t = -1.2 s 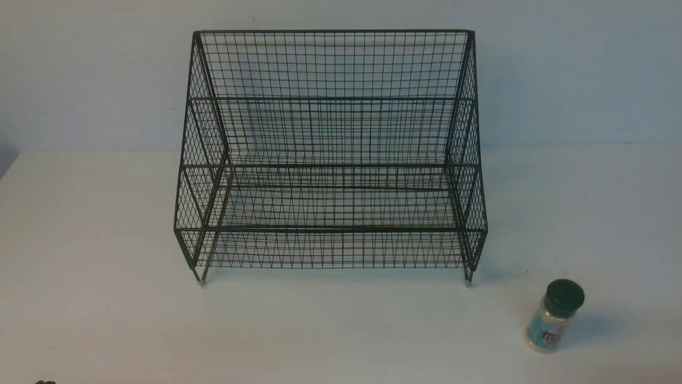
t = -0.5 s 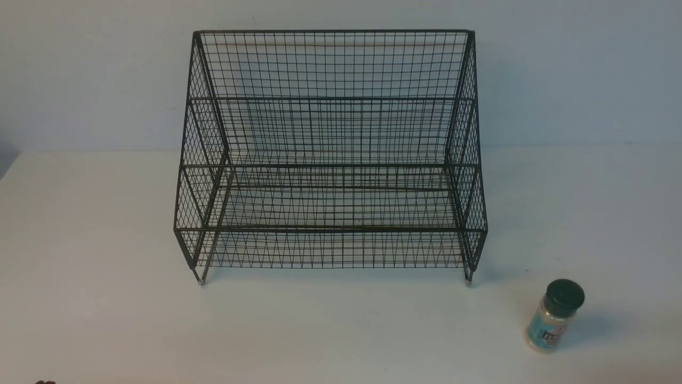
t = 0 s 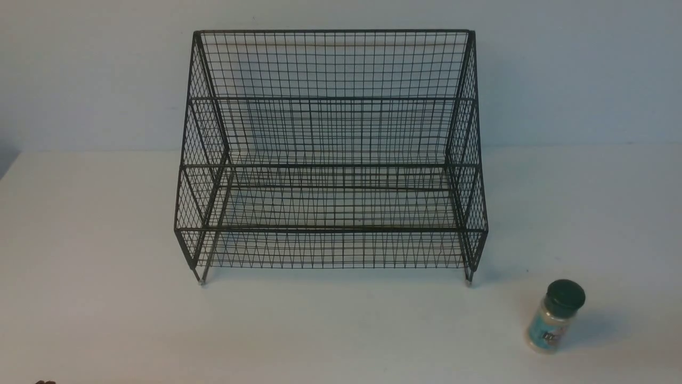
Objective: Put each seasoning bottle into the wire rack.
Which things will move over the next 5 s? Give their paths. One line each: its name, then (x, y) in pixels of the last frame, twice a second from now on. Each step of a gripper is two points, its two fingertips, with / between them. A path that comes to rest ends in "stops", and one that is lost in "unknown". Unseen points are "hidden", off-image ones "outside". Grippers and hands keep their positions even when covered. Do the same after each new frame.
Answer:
seasoning bottle with green cap: (554, 316) (554, 316) (554, 316) (554, 316) (551, 316) (547, 317) (532, 204) (456, 155) (416, 191) (412, 203) (408, 212)
robot's right gripper: outside outside outside (590, 231)/(614, 224) (542, 266)/(594, 254) (526, 315)/(553, 307) (524, 189)/(554, 181) (416, 146)/(442, 136) (396, 196)/(419, 187) (394, 201)/(416, 190) (388, 203)/(417, 190)

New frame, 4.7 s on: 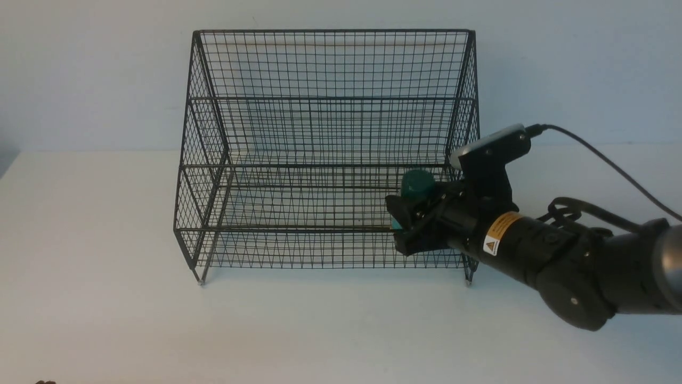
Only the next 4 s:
seasoning bottle with green cap: (411, 205) (405, 217) stops
robot's right gripper: (392, 202)/(417, 190) (388, 200)/(417, 186) (453, 115)/(486, 102) outside outside outside outside outside outside

